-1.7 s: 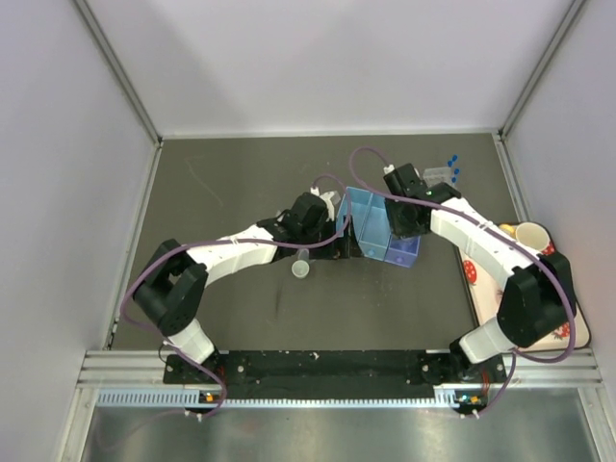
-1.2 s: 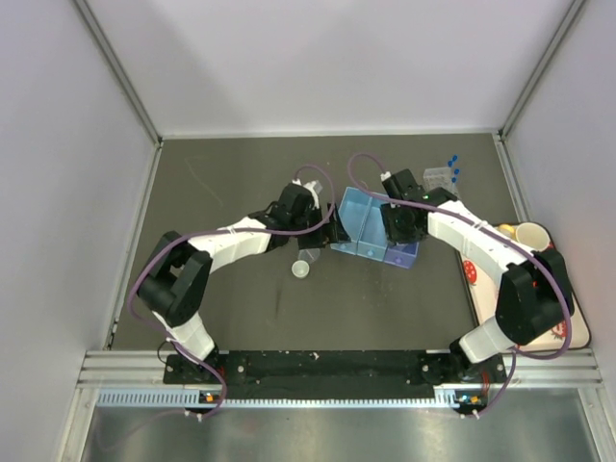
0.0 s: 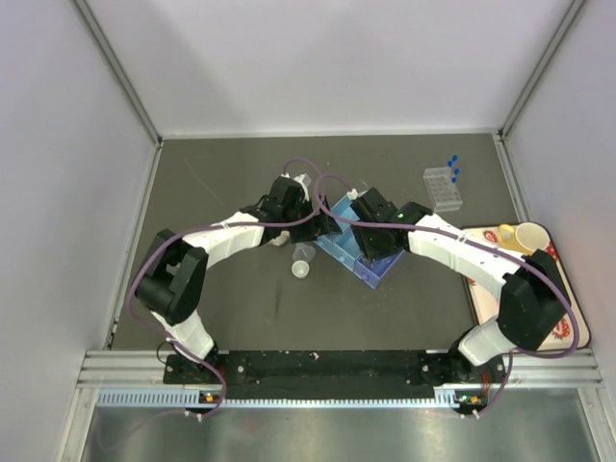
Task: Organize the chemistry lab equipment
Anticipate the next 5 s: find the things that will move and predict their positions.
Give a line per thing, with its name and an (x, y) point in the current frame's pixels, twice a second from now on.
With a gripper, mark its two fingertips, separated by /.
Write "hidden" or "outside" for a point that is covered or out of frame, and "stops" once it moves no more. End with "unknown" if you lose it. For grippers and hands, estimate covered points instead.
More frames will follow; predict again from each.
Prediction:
robot's left gripper: (317, 237)/(340, 230) (308, 229)/(332, 226) (301, 232)/(325, 231) (295, 234)/(320, 234) (287, 240)/(313, 241) (266, 245)/(294, 246) (238, 259)/(267, 257) (236, 268)/(265, 265) (237, 269)/(265, 267) stops
robot's right gripper: (367, 258)/(382, 253) (374, 258)/(389, 253) (372, 262)/(386, 257) (371, 263)/(384, 258) (368, 262)/(388, 255) (349, 218)/(374, 209) (294, 218)/(315, 209) (272, 233)/(291, 223) (261, 232)/(279, 222) (267, 236)/(277, 230) (273, 234)/(273, 234)

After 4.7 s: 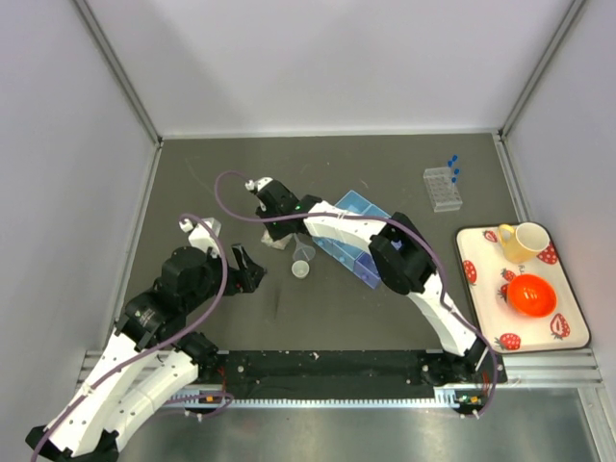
small plastic bag with whitish contents: (277, 237) (277, 234) (293, 226) (334, 226) (358, 238) (352, 243) (348, 245) (347, 244) (347, 244) hidden hidden
robot's right gripper: (271, 236)/(274, 234) (273, 235)/(273, 235) (277, 209)/(277, 209) (334, 224)/(334, 224) (360, 231)/(360, 231) (351, 239)/(351, 239) (346, 247)/(346, 247) (340, 244)/(354, 239) (339, 234)/(355, 227) (313, 255)/(329, 245) (303, 270)/(318, 260)

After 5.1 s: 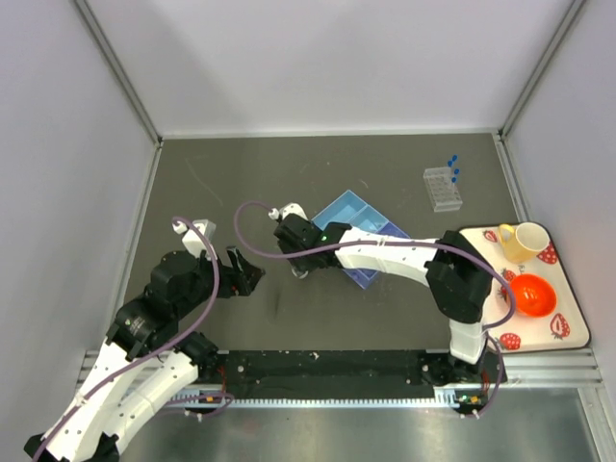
small white crucible cup: (300, 269) (300, 269) (301, 269) (301, 268) (317, 267) (359, 233) (368, 225) stops
robot's right gripper: (300, 266)/(314, 256) (305, 259)/(316, 253) (304, 263)/(312, 259) (307, 264)/(308, 263) (323, 262)/(323, 262) (366, 230)/(366, 230) (378, 218)/(378, 218) (371, 222)/(372, 221) (372, 225)/(373, 225) (368, 224)/(375, 223) (372, 208)/(380, 207)

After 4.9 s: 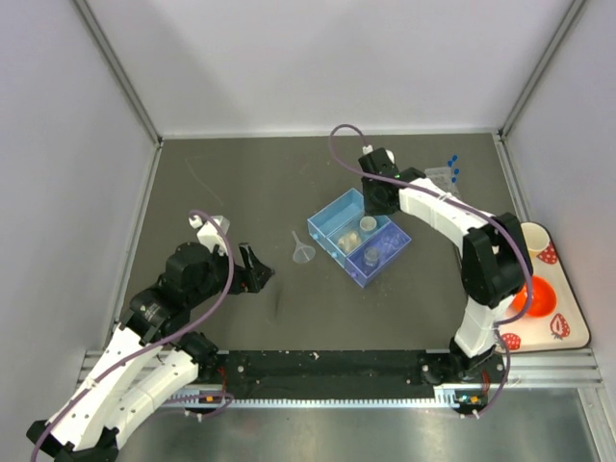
clear plastic funnel: (303, 250) (303, 250) (303, 250) (303, 250) (303, 250) (303, 250) hidden hidden (274, 250) (292, 240) (325, 221)
robot's left gripper: (245, 270)/(272, 270) (245, 271)/(271, 271) (232, 274)/(260, 274) (229, 279)/(257, 278) stops
robot's right gripper: (371, 213)/(379, 212) (342, 212)/(356, 208) (301, 245)/(314, 238) (285, 258)/(300, 252) (283, 264)/(302, 258) (288, 262)/(304, 259) (297, 255)/(302, 254) (302, 252)/(302, 252) (294, 255)/(294, 255) (311, 246)/(312, 246) (352, 225)/(352, 224)

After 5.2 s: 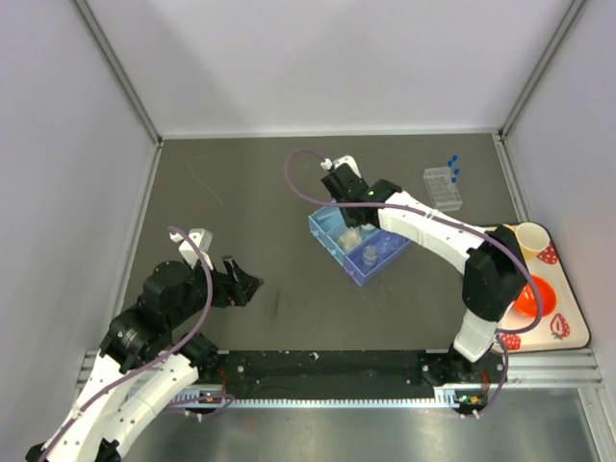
robot's left gripper: (234, 278)/(261, 279) (234, 277)/(261, 279) (234, 277)/(261, 279) (234, 277)/(261, 279) (234, 277)/(261, 279) (229, 276)/(257, 277) (215, 275)/(244, 274) (212, 281)/(240, 281) stops
robot's right gripper: (358, 216)/(359, 216) (361, 205)/(361, 205) (360, 211)/(360, 211) (358, 212)/(359, 211) (355, 212)/(360, 209) (315, 243)/(323, 237) (287, 294)/(299, 287) (272, 304)/(286, 299) (276, 296)/(288, 294) (278, 292)/(283, 291) (280, 291)/(280, 291)

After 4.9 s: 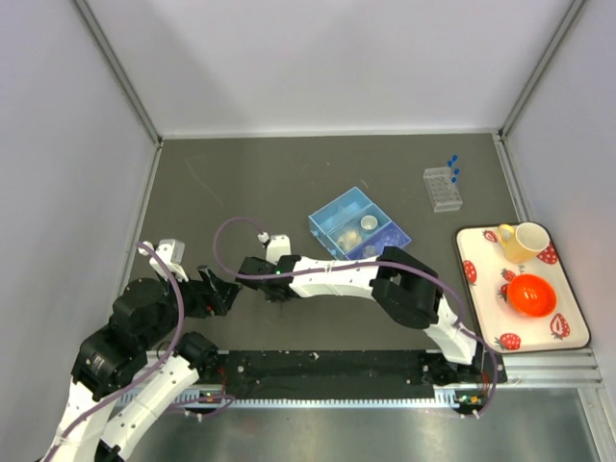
thin dark test tube brush: (279, 300) hidden hidden hidden (351, 214) (350, 212) (346, 215) (342, 217) stops
robot's left gripper: (211, 283)/(239, 284) (211, 281)/(240, 282) (215, 280)/(243, 281) (222, 278)/(249, 280) (235, 281)/(261, 284) (239, 280)/(263, 284) (246, 278)/(271, 282) stops
robot's right gripper: (280, 291)/(280, 291) (291, 270)/(291, 270) (331, 211)/(331, 211) (354, 196)/(354, 196) (359, 198)/(359, 198) (356, 205)/(356, 205) (346, 205)/(346, 205) (339, 209)/(338, 209) (338, 213)/(337, 213) (337, 215)/(337, 215) (338, 218)/(337, 216)

